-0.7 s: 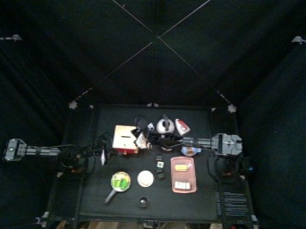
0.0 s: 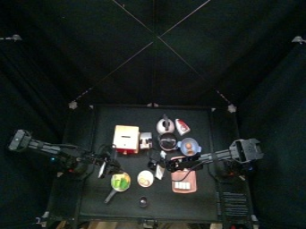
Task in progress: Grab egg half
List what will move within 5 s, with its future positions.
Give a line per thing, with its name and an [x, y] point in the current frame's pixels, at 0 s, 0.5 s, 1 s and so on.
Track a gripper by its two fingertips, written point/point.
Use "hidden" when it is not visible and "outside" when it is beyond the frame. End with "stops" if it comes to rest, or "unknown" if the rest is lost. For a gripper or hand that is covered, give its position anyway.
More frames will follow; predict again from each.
robot's left gripper: [123, 167]/[121, 174] [127, 173]/[125, 180] [124, 166]/[124, 173] [120, 165]/[123, 173] [123, 168]/[124, 176] [128, 163]/[128, 171] [124, 159]/[123, 167] stops
robot's right gripper: [145, 169]/[146, 166] [157, 175]/[157, 172] [161, 173]/[161, 171] [160, 174]/[160, 171] [154, 178]/[155, 175] [151, 185]/[152, 177] [145, 186]/[148, 175] [144, 187]/[147, 177] stops

